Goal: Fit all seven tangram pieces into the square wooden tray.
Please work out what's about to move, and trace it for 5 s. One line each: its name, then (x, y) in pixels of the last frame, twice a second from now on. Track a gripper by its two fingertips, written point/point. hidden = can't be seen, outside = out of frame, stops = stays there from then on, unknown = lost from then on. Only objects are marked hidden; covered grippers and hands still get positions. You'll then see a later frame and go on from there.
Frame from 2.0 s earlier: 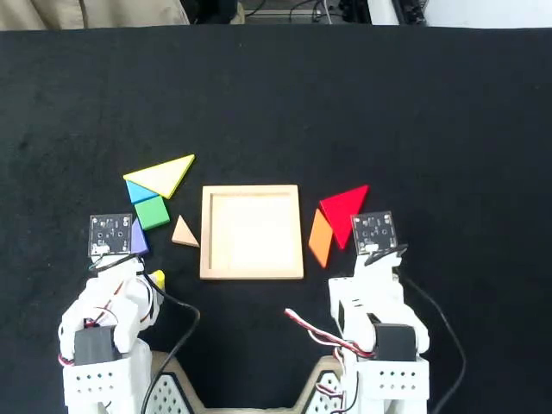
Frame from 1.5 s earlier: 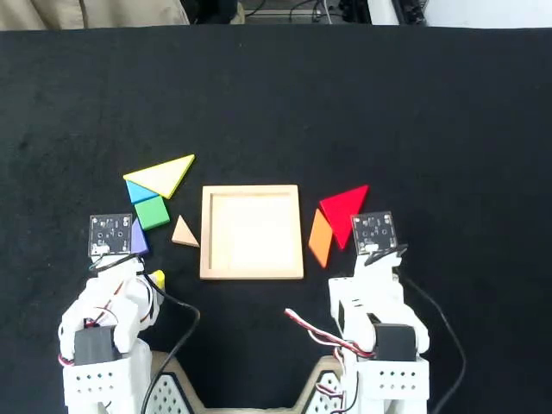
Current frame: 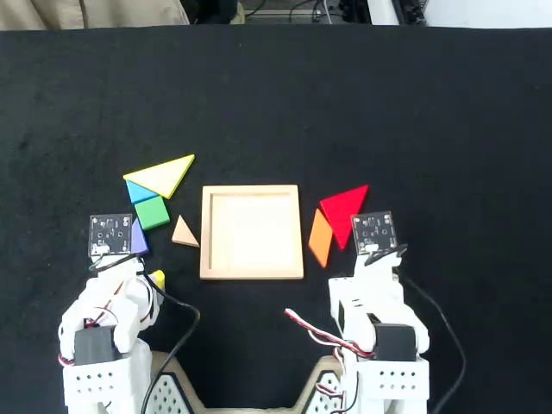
left gripper: (160, 272)/(155, 278) (160, 272)/(155, 278) (160, 272)/(155, 278) (160, 272)/(155, 278) (160, 272)/(155, 278) (160, 272)/(155, 278) (160, 272)/(155, 278) (160, 272)/(155, 278) (160, 272)/(155, 278) (159, 263)/(146, 269) (156, 244)/(129, 251)
right gripper: (360, 281)/(368, 281) (360, 281)/(368, 281) (360, 281)/(368, 281) (360, 281)/(368, 281) (360, 281)/(368, 281) (360, 281)/(368, 281) (360, 281)/(368, 281) (360, 281)/(368, 281) (360, 281)/(368, 281) (358, 273)/(367, 273) (350, 227)/(359, 225)

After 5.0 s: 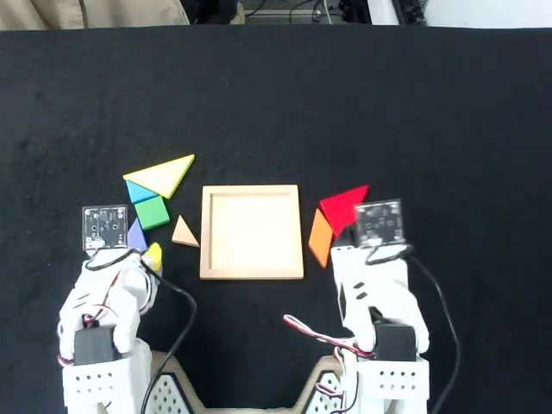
red triangle: (343, 212) (343, 212) (343, 212) (343, 212) (343, 212) (343, 212) (343, 212) (345, 212) (350, 210) (352, 199) (347, 182)
left gripper: (156, 244)/(129, 251) (115, 202)/(78, 211) (125, 193)/(80, 201) (147, 211)/(106, 210) (162, 227)/(127, 232) (165, 231)/(132, 240) (165, 233)/(133, 243) stops
right gripper: (350, 227)/(359, 225) (355, 210)/(364, 208) (367, 199)/(375, 197) (372, 204)/(383, 200) (371, 201)/(390, 198) (356, 204)/(379, 201) (337, 209)/(363, 206) (331, 211)/(358, 209) (341, 209)/(367, 209) (346, 201)/(371, 200) (345, 189)/(370, 186)

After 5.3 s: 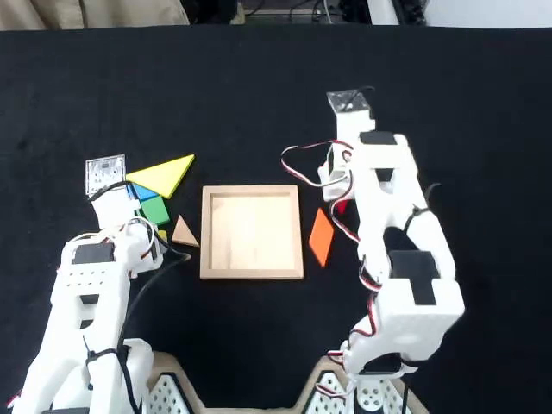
red triangle: (343, 177) (343, 177) (343, 177) (343, 177) (348, 186) (352, 191) stops
right gripper: (343, 185)/(367, 179) (343, 179)/(369, 176) (341, 163)/(367, 160) (320, 173)/(344, 164) (313, 187)/(346, 173) (307, 196)/(347, 181) (319, 186)/(357, 174) (322, 182)/(357, 173) (322, 182)/(356, 173) (328, 193)/(362, 181) (337, 201)/(373, 190)

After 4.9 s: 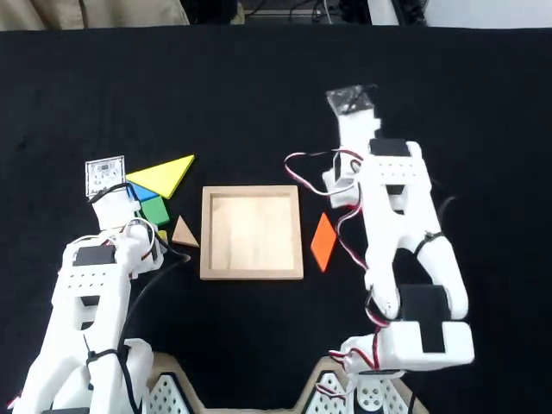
left gripper: (166, 235)/(134, 246) (181, 209)/(142, 221) (174, 199)/(134, 215) (161, 194)/(122, 212) (154, 197)/(119, 218) (150, 198)/(119, 222) stops
right gripper: (337, 200)/(373, 190) (338, 206)/(373, 193) (347, 204)/(381, 195) (357, 201)/(391, 196) (350, 201)/(384, 192) (337, 202)/(372, 189) (328, 203)/(362, 186) (332, 201)/(363, 186) (338, 199)/(362, 185) (331, 195)/(355, 184) (329, 193)/(354, 187)

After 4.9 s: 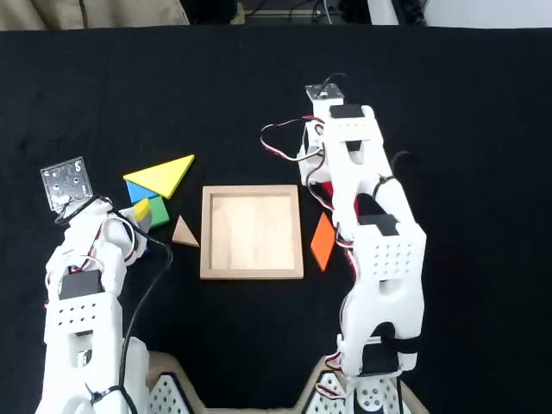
red triangle: (346, 188) (346, 188) (346, 188) (347, 187) (348, 186) hidden hidden hidden (298, 220) (284, 232) (278, 239)
right gripper: (329, 193)/(354, 187) (329, 193)/(354, 187) (330, 192)/(354, 187) (332, 191)/(355, 186) (328, 194)/(350, 189) (312, 204)/(334, 196) (297, 213)/(318, 203) (286, 221)/(308, 209) (283, 224)/(306, 215) (268, 236)/(291, 228) (261, 242)/(284, 235)

